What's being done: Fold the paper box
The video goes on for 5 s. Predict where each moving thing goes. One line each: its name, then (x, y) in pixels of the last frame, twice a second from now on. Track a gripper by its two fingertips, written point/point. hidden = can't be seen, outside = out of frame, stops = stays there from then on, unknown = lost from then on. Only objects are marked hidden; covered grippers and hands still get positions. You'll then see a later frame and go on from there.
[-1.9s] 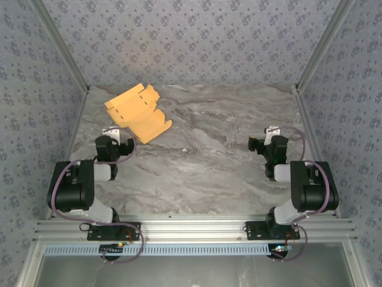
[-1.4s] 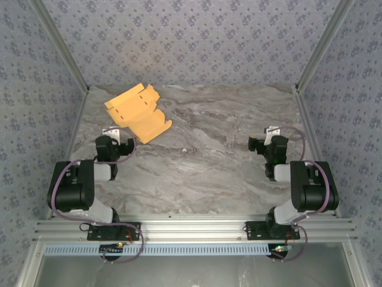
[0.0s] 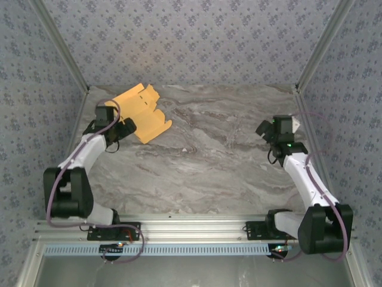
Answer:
yellow paper box: (138, 114) (147, 118) (155, 123) (181, 135) (208, 147) (205, 157) (210, 168) (210, 171) (208, 174) (207, 165) (208, 154)
robot's left gripper: (115, 136)/(131, 127) (127, 134)/(136, 129) (138, 137)/(138, 137) (170, 149)/(170, 149) (180, 153)/(180, 153) (170, 147)/(182, 156) (172, 149)/(183, 161) (182, 146)/(190, 154) (187, 148)/(188, 150) (183, 145)/(183, 145) (174, 142)/(174, 142)
robot's right gripper: (265, 127)/(282, 141) (244, 134)/(265, 141) (236, 130)/(257, 136) (227, 132)/(248, 128) (223, 132)/(234, 123) (217, 141)/(218, 140) (216, 151)/(216, 151) (215, 153)/(215, 152) (214, 153)/(215, 149) (210, 139)/(216, 132) (192, 144)/(206, 135)

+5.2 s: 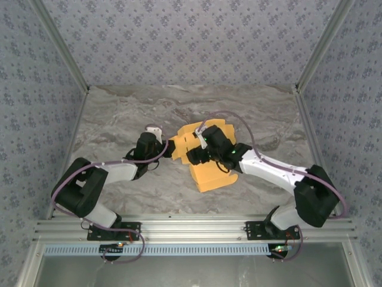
yellow paper box: (208, 152) (210, 150) (210, 152) (209, 156) (210, 163) (212, 166) (217, 163) (220, 156) stops
robot's left gripper: (174, 142)/(174, 142) (175, 141)/(175, 141) (174, 144)/(175, 144) (174, 147)/(174, 147) (177, 147)/(177, 147) (185, 150)/(185, 150) (184, 148)/(186, 149) (175, 147)/(191, 155) (168, 152)/(182, 160) (185, 156)/(192, 162) (194, 157)/(197, 161)
robot's right gripper: (190, 153)/(204, 145) (183, 164)/(198, 157) (191, 155)/(200, 152) (190, 160)/(195, 159) (196, 139)/(206, 145) (209, 131)/(212, 147) (211, 139)/(211, 140) (209, 137)/(209, 137) (207, 140)/(207, 141) stops

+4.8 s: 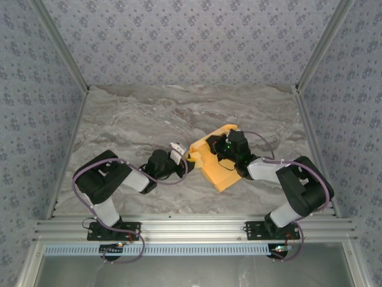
yellow paper box: (223, 157) (222, 158) (216, 157) (210, 160) (208, 159) (195, 162) (194, 165) (193, 169) stops
robot's left gripper: (191, 155)/(196, 160) (193, 156)/(199, 161) (188, 152)/(195, 157) (182, 152)/(187, 154) (183, 149)/(187, 151) (183, 146)/(184, 146) (183, 146)/(184, 147) (191, 148)/(192, 149) (194, 149)/(197, 152) (194, 146)/(196, 150) (197, 146)/(199, 148)
robot's right gripper: (205, 140)/(205, 140) (204, 141)/(204, 141) (203, 143)/(203, 143) (198, 144)/(198, 144) (198, 144)/(198, 145) (197, 148)/(199, 154) (218, 145)/(227, 150) (204, 146)/(213, 147) (199, 151)/(204, 152) stops

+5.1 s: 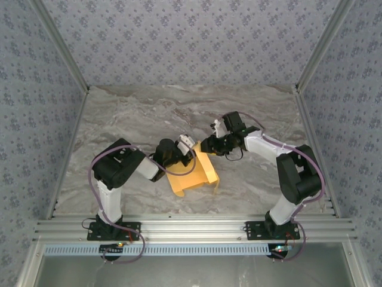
yellow paper box: (192, 169) (192, 169) (190, 172) (193, 171) (195, 170) (189, 166) (180, 159) (174, 160) (173, 160) (175, 158) (180, 157)
robot's left gripper: (197, 146)/(199, 148) (198, 146)/(199, 147) (196, 151)/(199, 154) (197, 151)/(198, 152) (196, 150)/(197, 151) (187, 148)/(188, 148) (175, 141)/(176, 142) (173, 144)/(174, 145) (173, 145)/(173, 145) (171, 144)/(172, 144) (169, 145)/(170, 145)
robot's right gripper: (200, 151)/(205, 152) (200, 151)/(205, 153) (199, 152)/(204, 155) (199, 153)/(204, 155) (199, 151)/(206, 154) (213, 151)/(223, 147) (220, 155)/(231, 147) (200, 164)/(206, 156) (193, 159)/(199, 152) (193, 153)/(200, 147) (195, 144)/(201, 141)

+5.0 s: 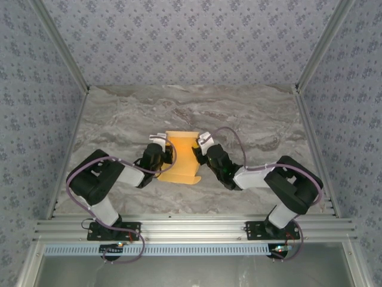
yellow paper box: (180, 157) (187, 160) (189, 162) (188, 164) (187, 165) (190, 164) (193, 164) (191, 164) (188, 164) stops
robot's left gripper: (169, 145)/(170, 145) (167, 148)/(176, 149) (150, 135)/(168, 137) (160, 141)/(175, 143) (169, 139)/(181, 140) (175, 137)/(185, 138) (179, 136)/(189, 137) (182, 135)/(192, 137) (187, 134)/(197, 136) (191, 138)/(197, 138) (191, 139)/(197, 139)
robot's right gripper: (195, 144)/(201, 141) (199, 142)/(202, 140) (195, 144)/(198, 143) (185, 153)/(190, 148) (184, 149)/(190, 143) (189, 146)/(196, 140) (191, 148)/(199, 141) (196, 149)/(203, 141) (196, 148)/(200, 143) (191, 146)/(195, 141) (191, 144)/(195, 141)

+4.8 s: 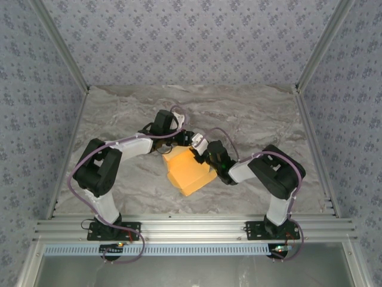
yellow paper box: (187, 166) (187, 167) (189, 167) (189, 168) (189, 167) (187, 166) (188, 165) (191, 163) (196, 165) (200, 167) (199, 167)
robot's left gripper: (191, 139)/(197, 139) (191, 140)/(196, 140) (191, 140)/(195, 140) (190, 140)/(194, 140) (190, 140)/(194, 140) (188, 138)/(193, 137) (189, 138)/(193, 137) (188, 138)/(192, 137) (185, 147)/(190, 146) (179, 142)/(188, 140) (193, 130)/(210, 133)
robot's right gripper: (192, 144)/(195, 140) (191, 144)/(195, 142) (193, 143)/(197, 141) (194, 150)/(202, 145) (191, 146)/(197, 142) (192, 142)/(196, 141) (194, 142)/(198, 141) (199, 141)/(205, 140) (199, 146)/(209, 142) (202, 150)/(212, 144) (224, 141)/(236, 138)

